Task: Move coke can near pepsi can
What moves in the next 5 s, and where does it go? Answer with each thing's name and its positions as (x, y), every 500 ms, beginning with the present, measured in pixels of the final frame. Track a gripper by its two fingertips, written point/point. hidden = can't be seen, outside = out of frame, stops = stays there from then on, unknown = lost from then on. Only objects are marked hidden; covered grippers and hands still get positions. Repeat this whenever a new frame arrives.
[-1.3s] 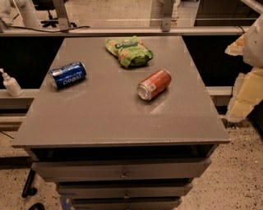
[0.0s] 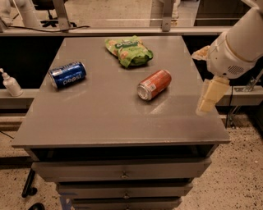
red coke can: (154, 85) (154, 85) (154, 85) (154, 85) (151, 83) (149, 80) (147, 78) (141, 74) (132, 69) (121, 72) (118, 73)
robot gripper: (200, 112)/(193, 56) (189, 107)/(179, 53) (179, 102)/(165, 50) (169, 98)/(152, 53) (160, 90)/(148, 68) (157, 86)/(148, 67) (155, 84)/(147, 67) (148, 79)/(141, 63) (138, 75)/(134, 59) (126, 79)/(125, 62) (122, 80)/(122, 64)

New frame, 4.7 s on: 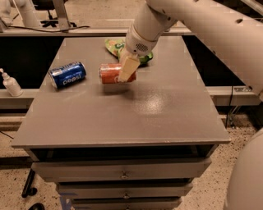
red coke can: (118, 73) (115, 72) (109, 69) (105, 72) (103, 73) (103, 72) (103, 69) (103, 69) (102, 70) stops
robot gripper: (122, 80)/(122, 64) (120, 79)/(120, 62) (113, 76)/(114, 59) (108, 79)/(110, 63) (107, 79)/(109, 63) (106, 79)/(109, 62) (107, 76)/(109, 59) (108, 84)/(112, 47) (111, 82)/(116, 43) (126, 77)/(131, 35) (146, 73)/(151, 26)

